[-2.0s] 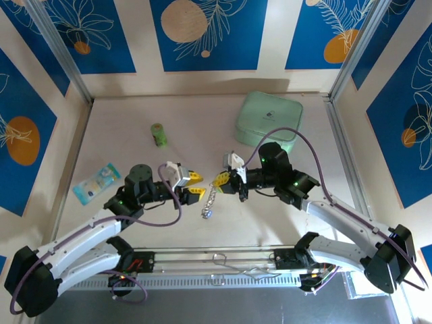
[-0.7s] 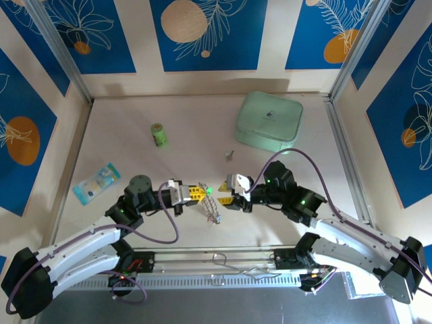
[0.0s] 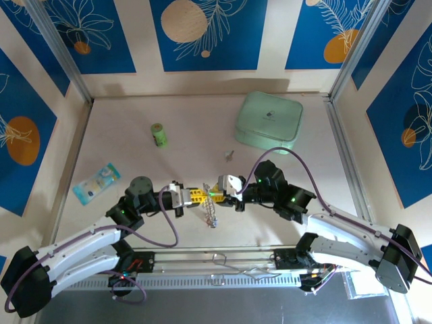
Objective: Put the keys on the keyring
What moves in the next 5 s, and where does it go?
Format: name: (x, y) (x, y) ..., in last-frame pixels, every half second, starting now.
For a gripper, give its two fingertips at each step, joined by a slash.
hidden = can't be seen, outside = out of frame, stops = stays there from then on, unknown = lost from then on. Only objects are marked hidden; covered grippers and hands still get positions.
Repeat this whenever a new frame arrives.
large metal keyring with colored tags: (210, 205) (210, 206) (211, 207) (207, 203) (199, 196) (192, 189) stops
robot's left gripper: (206, 195)/(206, 196) (207, 196)/(207, 196) (207, 197)/(207, 197) (206, 194)/(206, 194) (194, 176)/(194, 176) (185, 176)/(186, 176) stops
robot's right gripper: (212, 197)/(212, 191) (210, 196)/(210, 195) (210, 197)/(210, 197) (219, 195)/(221, 186) (230, 159)/(238, 156) (224, 161)/(234, 159) (229, 164)/(230, 164) (231, 162)/(232, 162) (226, 159)/(234, 157) (229, 159)/(229, 159) (235, 162)/(235, 162)

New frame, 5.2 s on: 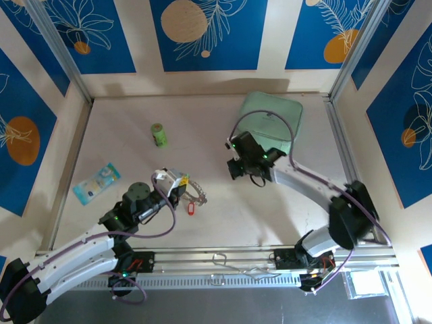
large metal keyring with colored tags: (192, 192) (201, 199) (210, 207) (215, 211) (215, 212) (216, 212) (217, 214) (220, 207) stops
small silver key: hidden hidden hidden (216, 203) (216, 203) (217, 201) (219, 197) stops
robot's left gripper: (187, 179)/(187, 179) (197, 188)/(197, 188) (209, 197)/(209, 197) (212, 201)/(212, 202) (213, 203)/(213, 203) (213, 203)/(213, 203) (214, 201)/(214, 201) (218, 194)/(218, 194) stops
robot's right gripper: (235, 165)/(235, 165) (228, 182)/(228, 182) (221, 198)/(221, 198) (219, 201)/(219, 200) (218, 201)/(218, 200) (220, 198)/(220, 198) (222, 196)/(223, 195) (223, 186)/(223, 185) (223, 190)/(224, 189) stops

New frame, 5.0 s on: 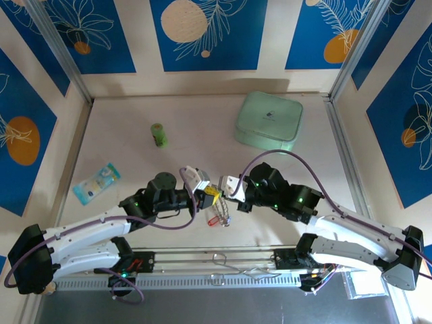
large metal keyring with colored tags: (221, 206) (220, 207) (218, 207) (220, 215) (219, 214) (219, 216) (218, 216) (218, 215) (219, 213) (220, 210) (220, 209)
small silver key: (220, 194) hidden hidden (222, 207) (221, 204) (219, 206) (219, 206) (219, 206) (220, 205) stops
robot's left gripper: (218, 194)/(218, 194) (218, 196)/(218, 196) (218, 194)/(219, 195) (216, 203)/(216, 203) (217, 205)/(217, 205) (216, 206)/(216, 206) (215, 198)/(216, 204) (217, 204)/(217, 204) (217, 202)/(217, 203) (217, 200)/(217, 200) (217, 199)/(217, 199)
robot's right gripper: (224, 192)/(224, 191) (224, 196)/(224, 195) (222, 202)/(223, 194) (228, 196)/(229, 189) (221, 205)/(221, 198) (219, 204)/(219, 203) (220, 200)/(220, 199) (219, 203)/(219, 202) (227, 202)/(228, 191) (225, 205)/(225, 197) (223, 202)/(223, 200)

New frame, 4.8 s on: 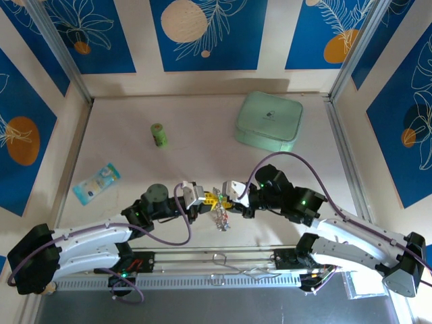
robot's right gripper: (223, 203)/(223, 199) (222, 203)/(222, 200) (226, 199)/(228, 191) (222, 201)/(222, 197) (222, 200)/(222, 200) (221, 201)/(221, 201) (226, 199)/(226, 191) (223, 201)/(223, 196) (223, 202)/(223, 201) stops

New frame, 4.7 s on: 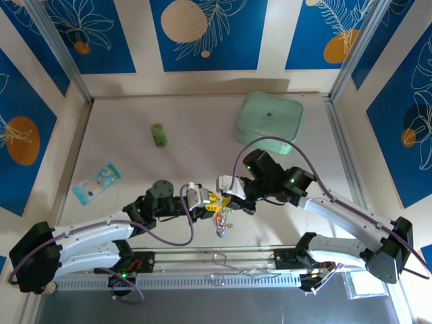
robot's right gripper: (225, 203)/(225, 203) (222, 203)/(222, 203) (227, 207)/(228, 198) (224, 203)/(225, 202) (225, 204)/(227, 194) (225, 205)/(226, 195) (223, 205)/(224, 200) (225, 200)/(225, 199) (226, 204)/(226, 204) (229, 202)/(229, 192) (224, 205)/(224, 198)

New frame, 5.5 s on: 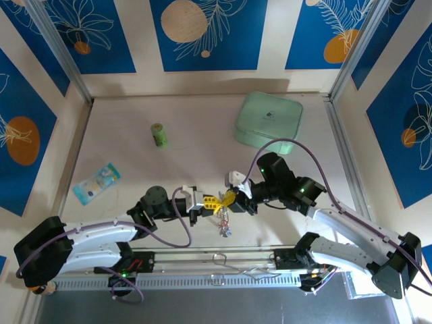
robot's right gripper: (223, 204)/(224, 200) (225, 205)/(225, 204) (222, 205)/(222, 205) (227, 204)/(227, 198) (228, 203)/(229, 194) (228, 204)/(226, 194) (232, 205)/(229, 197) (229, 205)/(226, 199) (227, 204)/(227, 204) (230, 207)/(229, 206) (239, 210)/(239, 200)

